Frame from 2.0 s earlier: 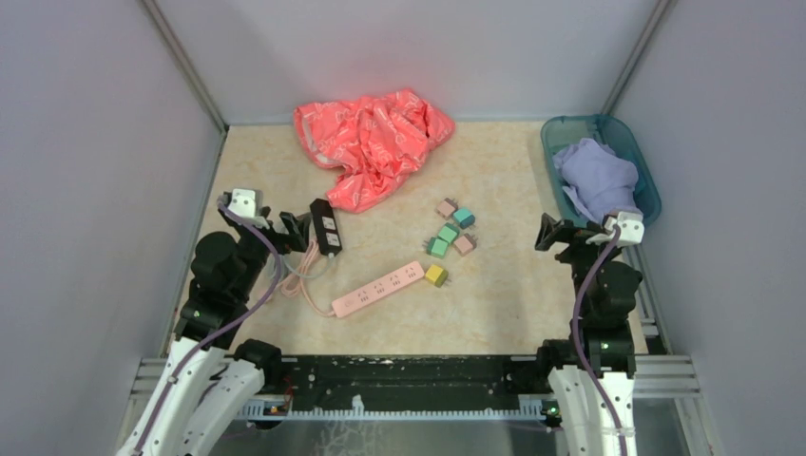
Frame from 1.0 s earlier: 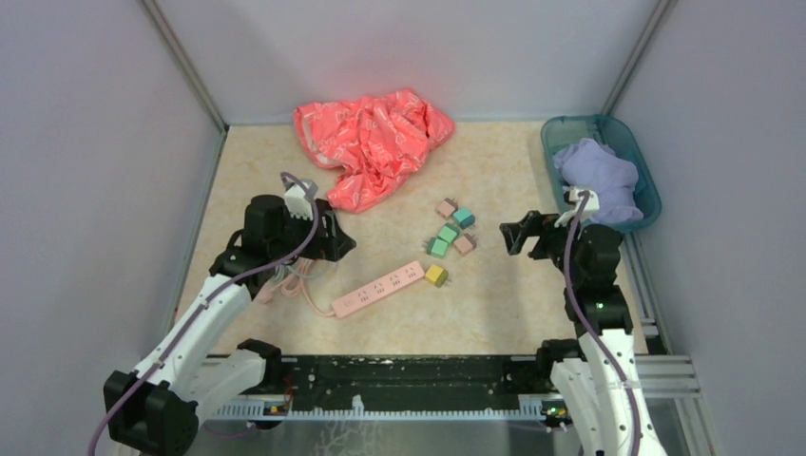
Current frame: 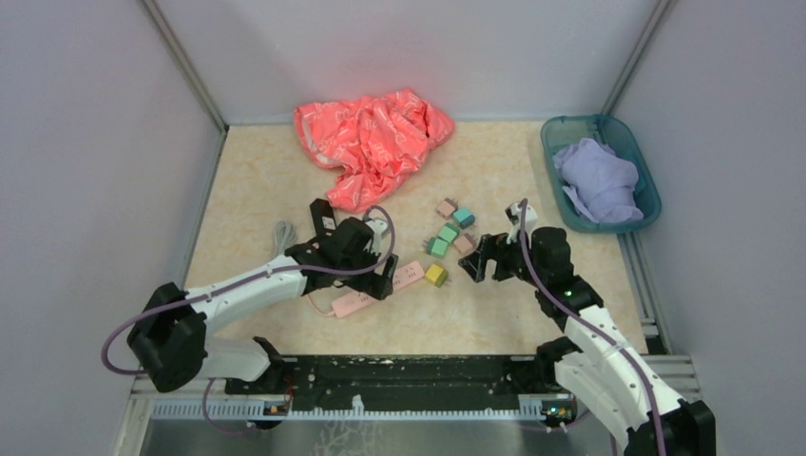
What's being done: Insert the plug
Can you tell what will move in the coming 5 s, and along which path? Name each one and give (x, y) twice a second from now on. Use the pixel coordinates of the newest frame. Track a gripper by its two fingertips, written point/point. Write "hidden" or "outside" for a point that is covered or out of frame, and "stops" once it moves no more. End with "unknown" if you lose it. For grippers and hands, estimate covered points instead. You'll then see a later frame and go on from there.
pink power strip: (378, 288) (380, 290) (397, 283) stops
black power strip: (325, 227) (325, 227) (325, 227) (325, 227) (321, 224) (303, 214) (285, 209) hidden hidden hidden hidden
robot's left gripper: (361, 276)/(391, 290) (372, 283)/(395, 298) (394, 280)/(409, 288) (381, 258)/(411, 268) (336, 256)/(368, 260) (320, 241)/(352, 242) (302, 226)/(334, 223) (313, 220)/(347, 216) (302, 221)/(336, 222) (305, 220)/(338, 225) (318, 226)/(349, 233)
robot's right gripper: (460, 260)/(487, 253) (455, 261)/(482, 253) (457, 260)/(484, 253) (458, 260)/(486, 252) (457, 262)/(485, 254) (457, 263)/(484, 254) (453, 267)/(480, 258) (442, 280)/(468, 268) (430, 278)/(451, 263) (426, 289)/(442, 274) (427, 288)/(439, 277)

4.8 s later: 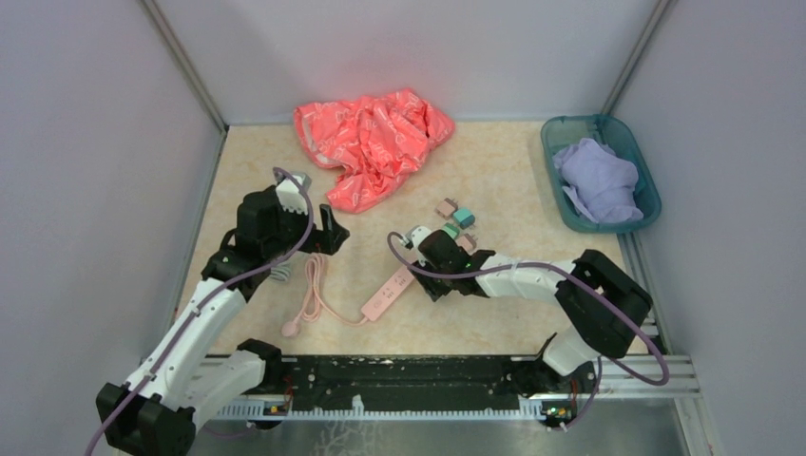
yellow plug: hidden hidden hidden (409, 267) (409, 269) (408, 266) (403, 258) (405, 250) (411, 251) stops
robot's left gripper: (317, 225)/(348, 232) (342, 234)/(367, 240) (369, 247)/(385, 249) (394, 266)/(406, 267) (402, 267)/(410, 267) (406, 266)/(410, 266) (398, 254)/(405, 255) (400, 244)/(407, 246) (411, 246)/(418, 249) stops
robot's right gripper: (427, 289)/(438, 278) (423, 282)/(434, 271) (414, 278)/(423, 265) (408, 279)/(415, 263) (405, 278)/(411, 262) (405, 280)/(415, 259) (411, 274)/(433, 256) (426, 266)/(446, 267) (427, 269)/(438, 275) (421, 268)/(427, 273) (420, 267)/(423, 270)

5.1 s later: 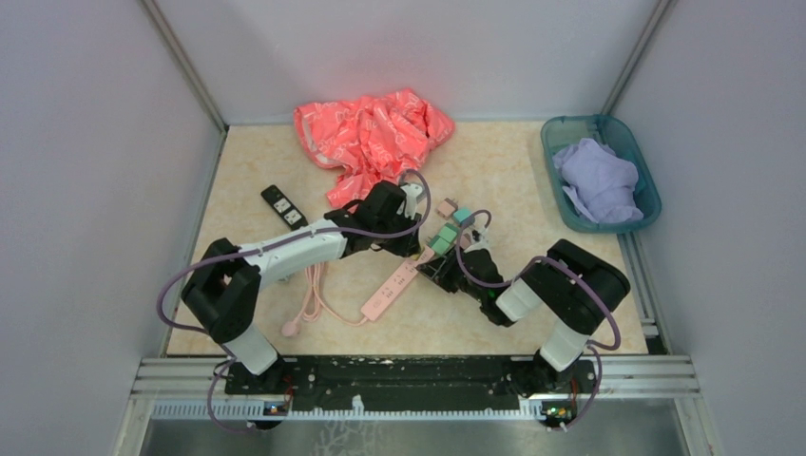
robot's left gripper: (412, 247)/(419, 250) (414, 245)/(421, 248) (416, 247)/(423, 250) (418, 247)/(425, 251) (418, 247)/(426, 251) (419, 248)/(426, 252) (419, 249)/(426, 253) (414, 248)/(427, 256) (397, 235)/(423, 247) (357, 225)/(392, 237) (332, 227)/(367, 239)
robot's right gripper: (420, 267)/(423, 269) (419, 266)/(421, 268) (418, 266)/(421, 267) (418, 266)/(420, 267) (425, 268)/(431, 272) (441, 267)/(450, 271) (457, 261)/(470, 265) (459, 256)/(477, 259) (462, 248)/(488, 251) (464, 235)/(493, 236) (464, 231)/(491, 232)

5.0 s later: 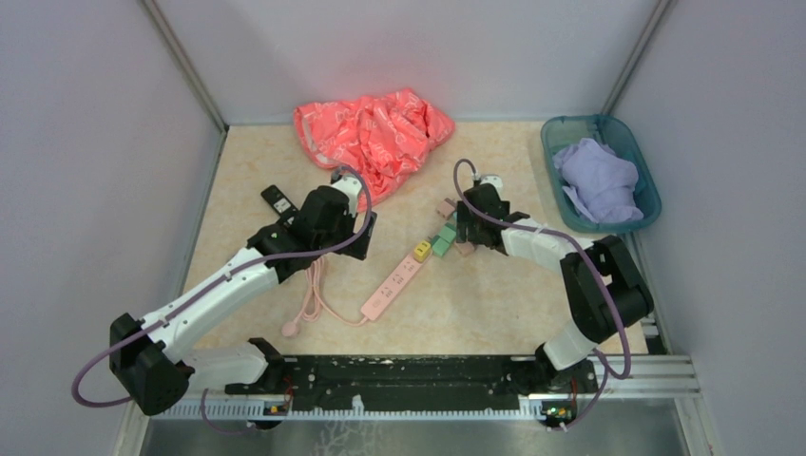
pink plug: (465, 247) (470, 258) (474, 270) hidden hidden hidden hidden hidden hidden hidden (412, 258)
robot's left gripper: (332, 227)/(367, 240) (332, 227)/(367, 240) (333, 228)/(368, 240) (333, 228)/(368, 240) (334, 228)/(369, 241) (334, 229)/(368, 241) (335, 229)/(368, 241) (339, 229)/(371, 240) (357, 236)/(385, 244) (375, 247)/(398, 251) (391, 256)/(405, 257)
robot's right gripper: (465, 234)/(492, 234) (473, 248)/(498, 248) (468, 254)/(491, 255) (459, 271)/(483, 271) (447, 277)/(472, 273) (453, 267)/(482, 257) (448, 275)/(471, 264) (454, 275)/(466, 269) (438, 270)/(450, 262) (418, 268)/(427, 255) (407, 271)/(415, 256)

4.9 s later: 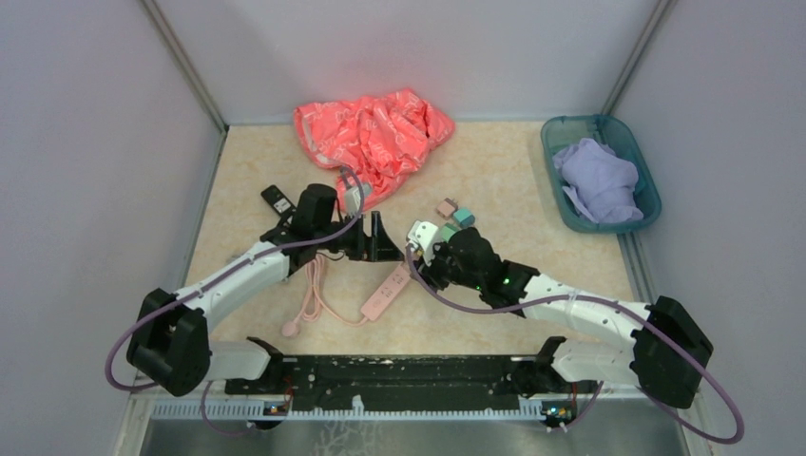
robot's left gripper: (386, 254)/(403, 256) (398, 259)/(407, 259) (407, 265)/(411, 265) (401, 259)/(407, 260) (400, 255)/(408, 258) (399, 259)/(407, 263) stops
robot's right gripper: (411, 272)/(419, 258) (405, 272)/(412, 257) (403, 271)/(410, 256) (407, 275)/(421, 255) (419, 272)/(441, 264) (432, 269)/(447, 273) (420, 273)/(430, 277) (412, 277)/(420, 282) (408, 276)/(413, 279) stops

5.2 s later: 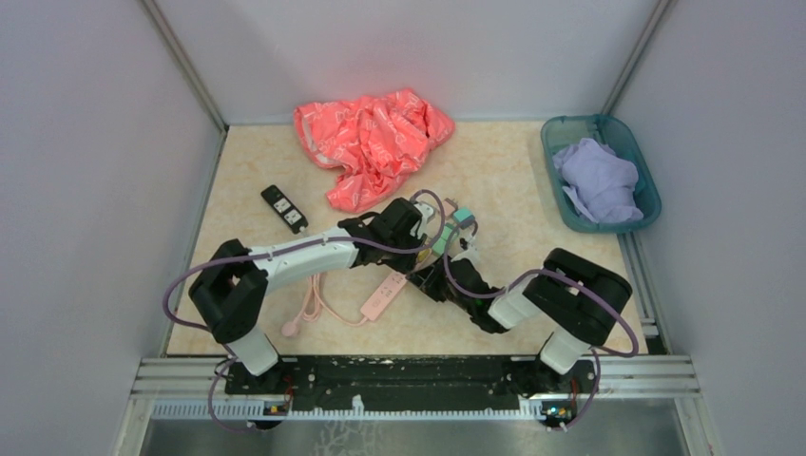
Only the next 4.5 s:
robot's left gripper: (405, 261)/(413, 266) (405, 261)/(413, 267) (405, 263)/(413, 267) (407, 265)/(415, 270) (406, 265)/(415, 270) (397, 264)/(418, 276) (381, 246)/(411, 260) (346, 227)/(379, 236) (325, 226)/(359, 235) (323, 227)/(356, 234)
robot's right gripper: (408, 276)/(411, 278) (422, 280)/(427, 283) (434, 275)/(441, 279) (440, 272)/(446, 275) (448, 269)/(455, 272) (455, 259)/(466, 262) (469, 237)/(487, 241) (463, 213)/(490, 214) (461, 221)/(483, 216) (460, 225)/(477, 220)

